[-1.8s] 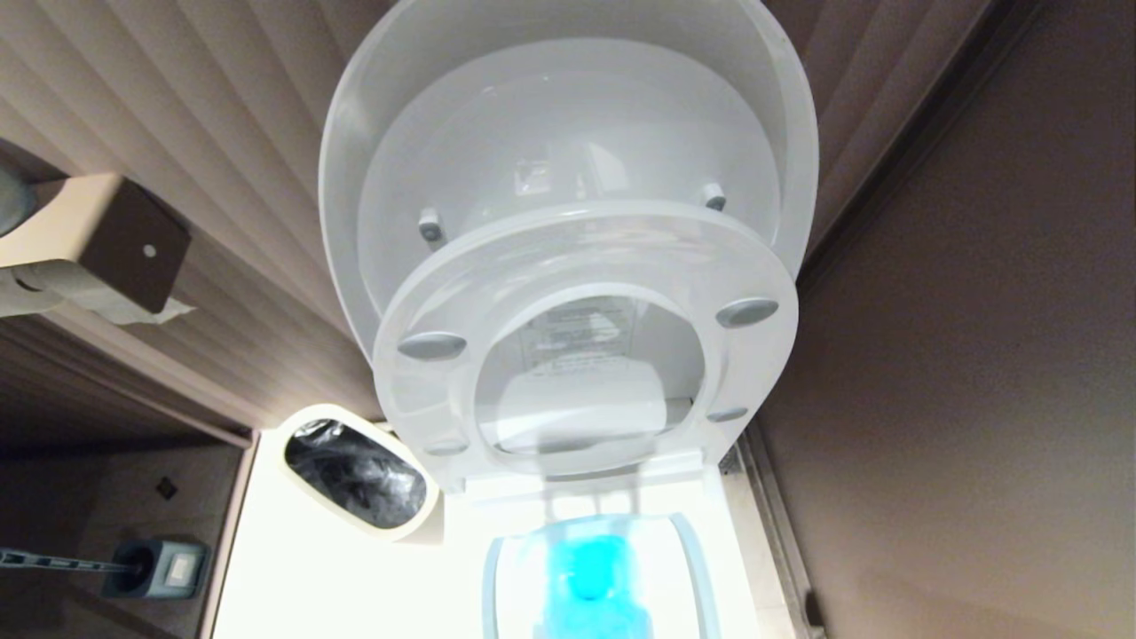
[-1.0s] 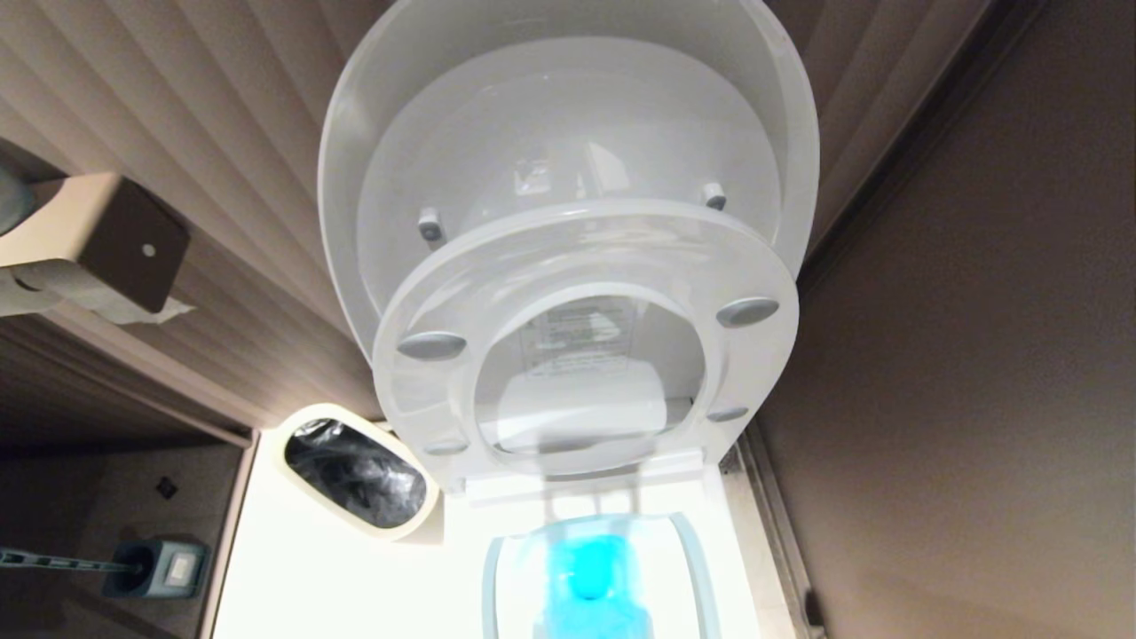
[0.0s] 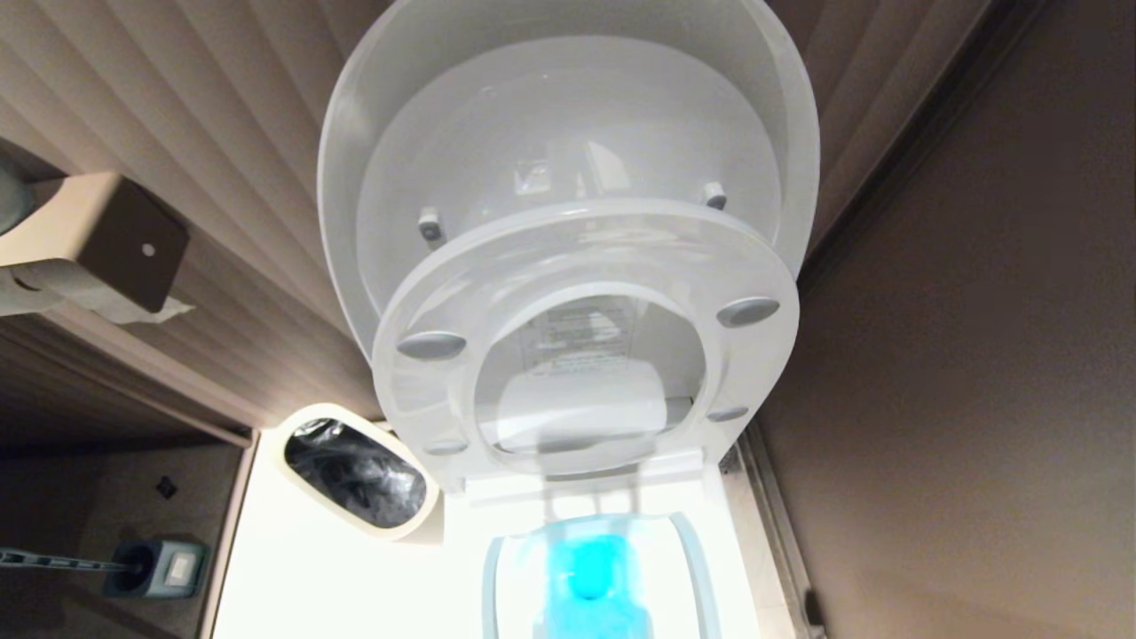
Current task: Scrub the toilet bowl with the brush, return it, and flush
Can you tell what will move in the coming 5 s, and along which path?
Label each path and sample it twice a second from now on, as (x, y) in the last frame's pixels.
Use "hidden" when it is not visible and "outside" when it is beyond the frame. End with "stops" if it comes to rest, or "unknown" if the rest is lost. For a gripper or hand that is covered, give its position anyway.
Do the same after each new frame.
robot's left gripper: outside (152, 562) (301, 446) (306, 451) (319, 461) (330, 443) (380, 414) (390, 408) (406, 395) stops

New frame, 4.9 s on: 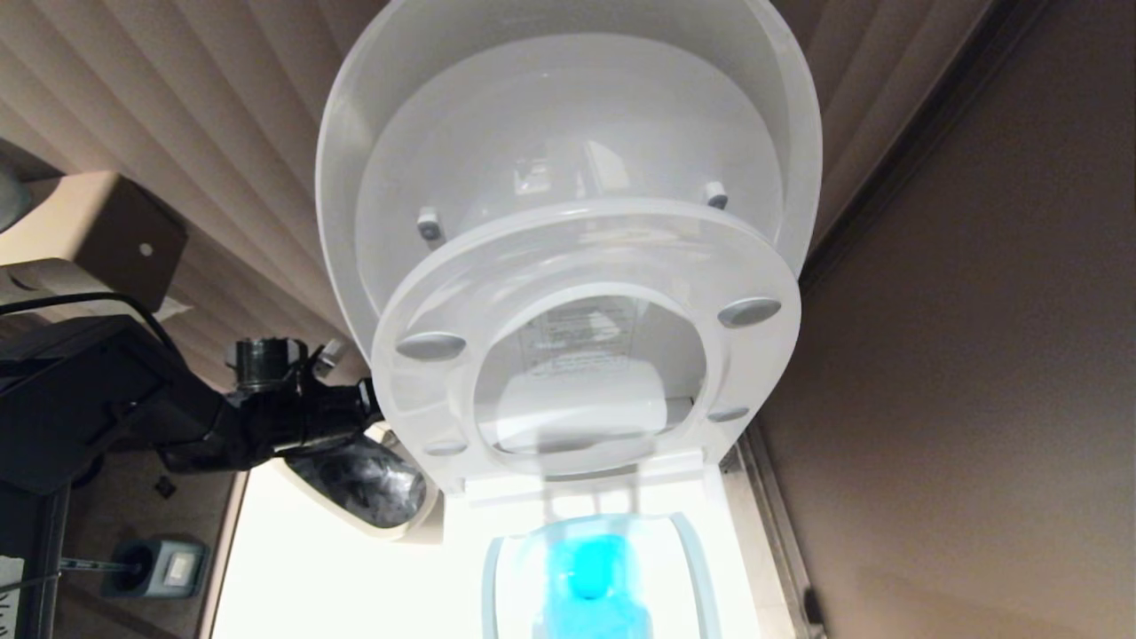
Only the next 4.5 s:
robot's left gripper: (413, 397) (422, 399) (434, 388) (373, 401) (357, 402) (352, 408) (292, 445) (148, 435) outside outside

